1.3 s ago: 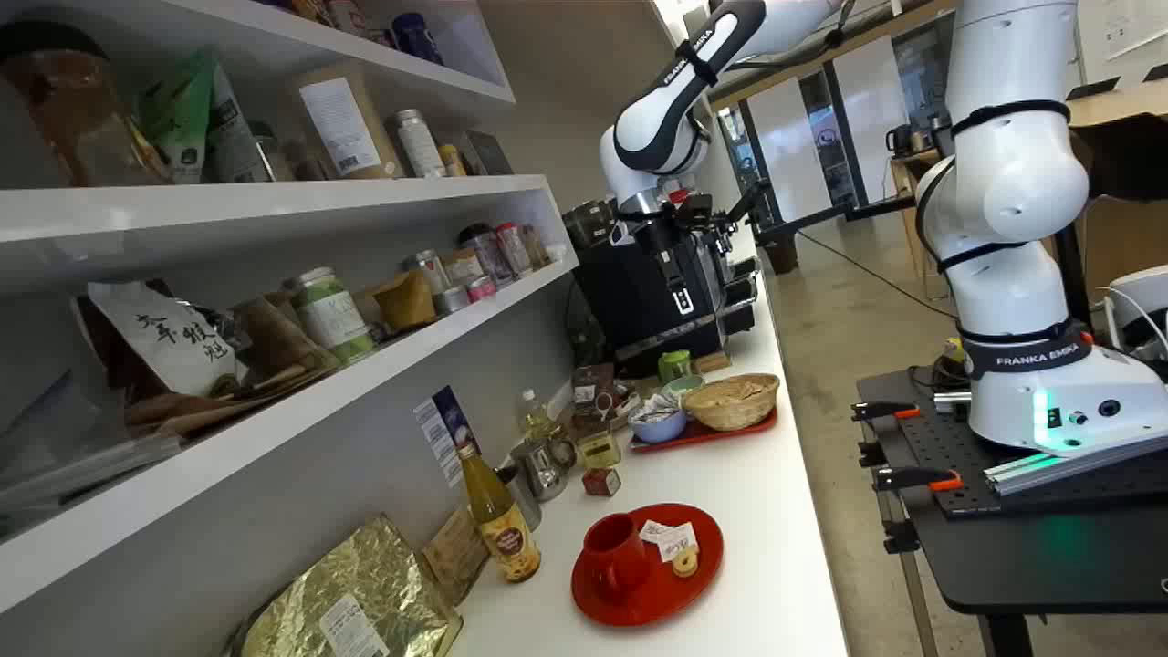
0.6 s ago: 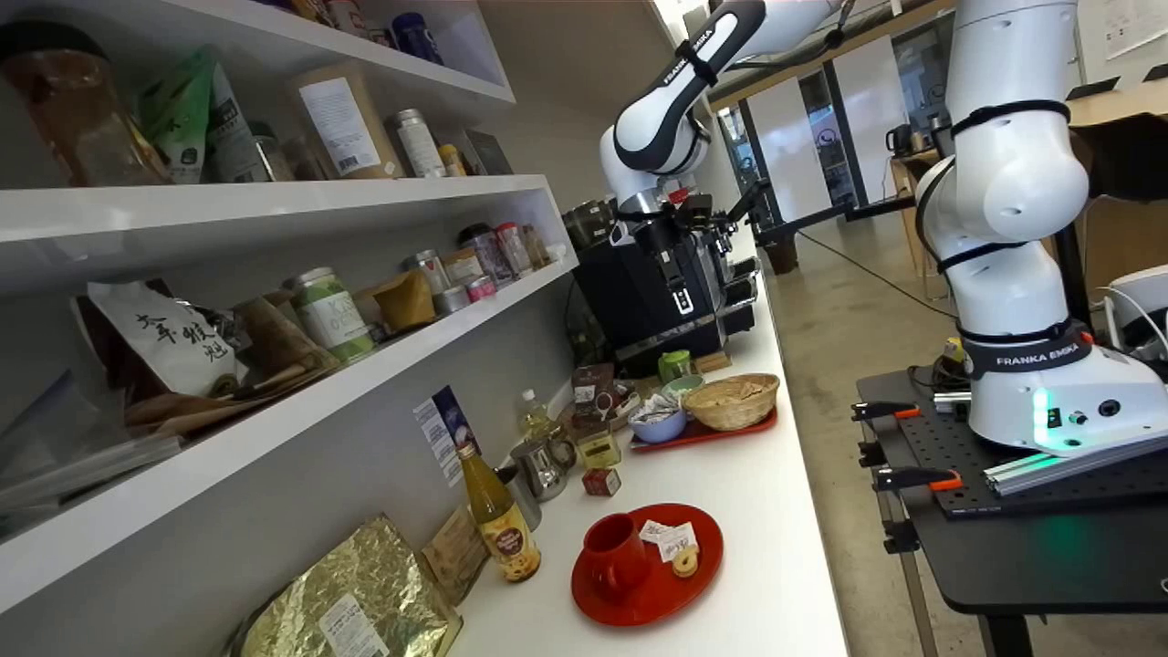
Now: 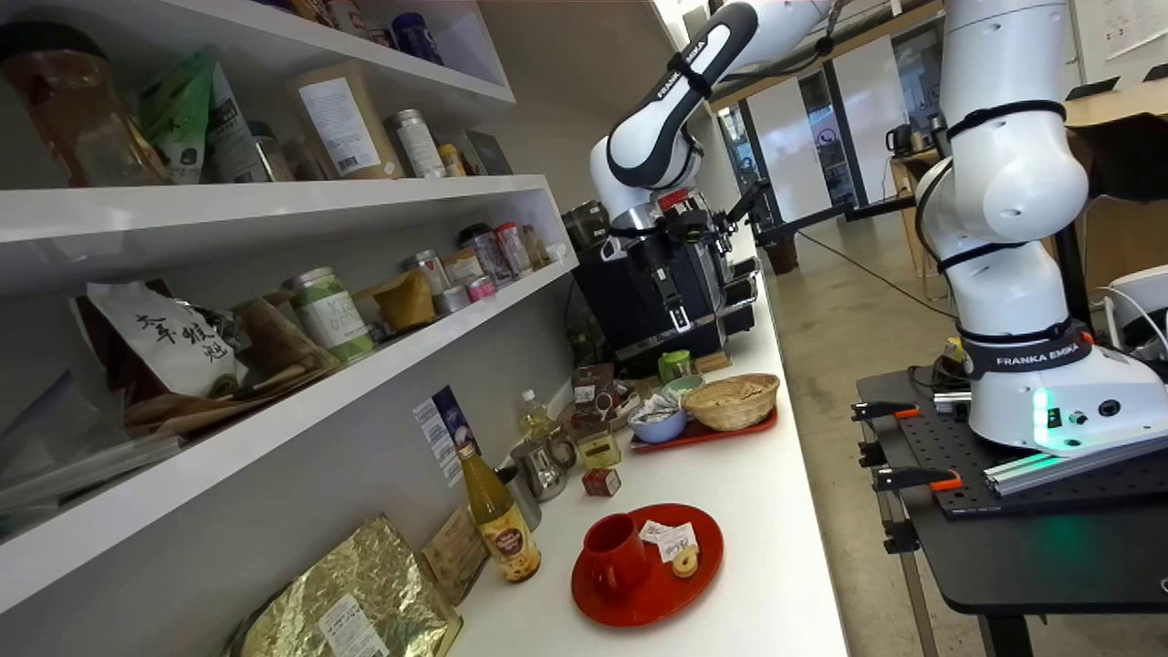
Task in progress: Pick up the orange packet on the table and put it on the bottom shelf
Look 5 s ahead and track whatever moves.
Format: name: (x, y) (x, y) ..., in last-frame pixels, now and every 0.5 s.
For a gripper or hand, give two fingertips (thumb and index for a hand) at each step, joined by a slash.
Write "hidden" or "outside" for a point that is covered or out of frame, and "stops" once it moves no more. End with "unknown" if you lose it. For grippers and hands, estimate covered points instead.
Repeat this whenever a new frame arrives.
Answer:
gripper: (683, 332)/(685, 333) (691, 429)/(707, 431) (673, 573)/(710, 603) outside outside outside outside outside outside outside outside

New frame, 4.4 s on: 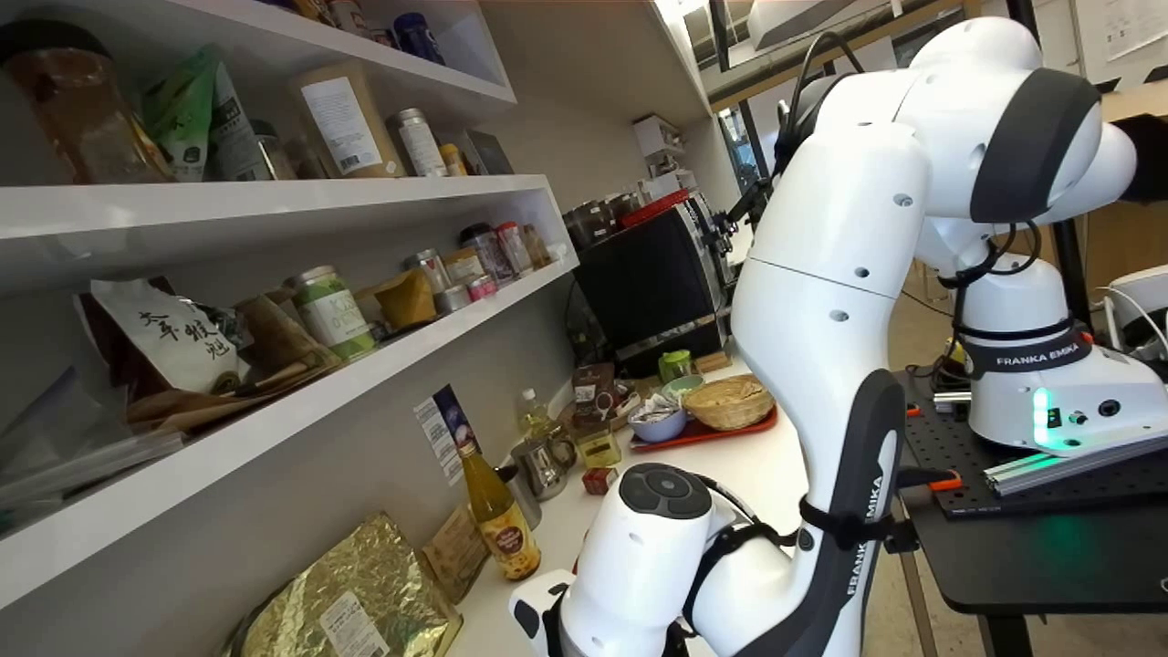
orange Tim Hortons packet: hidden hidden (502, 537) (534, 439) (571, 327) (574, 259) (538, 234) (537, 237) (535, 241) (521, 240) (509, 243)
human hand: outside outside outside outside outside (1129, 31)/(1117, 55) (1095, 38)/(1084, 62) (1076, 53)/(1066, 70) (1057, 68)/(1048, 78) stops
gripper: outside outside (521, 587)/(520, 589) (552, 439)/(552, 439) (575, 341)/(575, 341) (578, 264)/(578, 264) (542, 234)/(541, 234) (538, 232)/(537, 232) (542, 243)/(541, 243) (523, 248)/(523, 248) (514, 251)/(511, 252)

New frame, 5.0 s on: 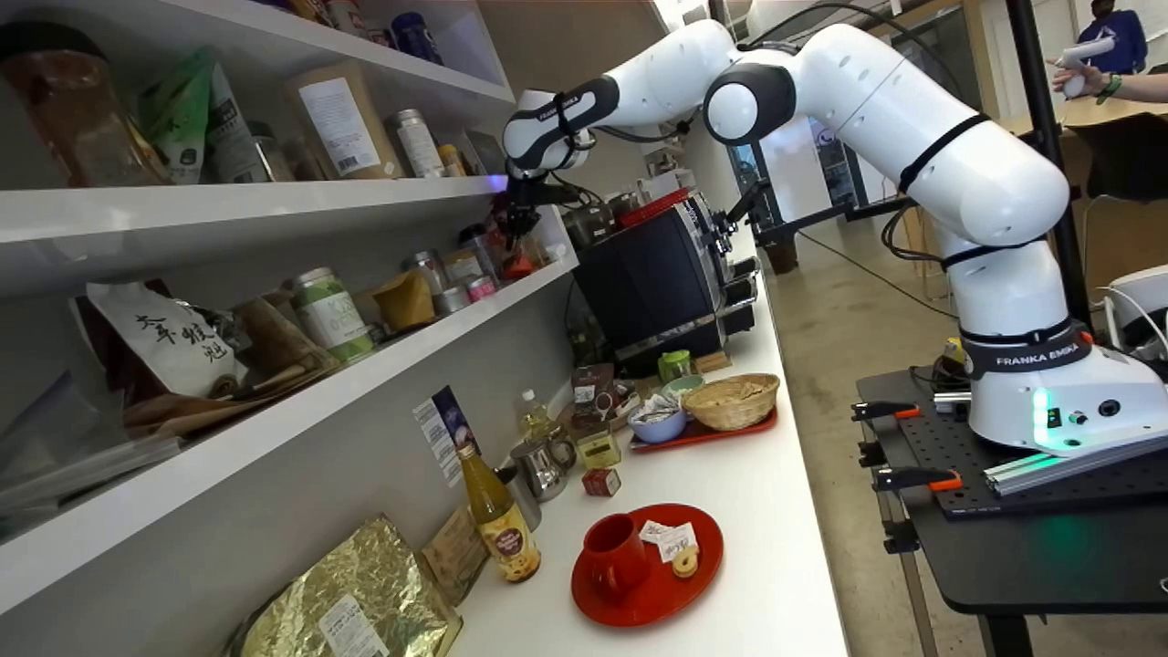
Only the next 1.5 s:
gripper: (514, 251)/(511, 252) (524, 255)/(506, 259) (551, 237)/(524, 247) (569, 253)/(545, 262)

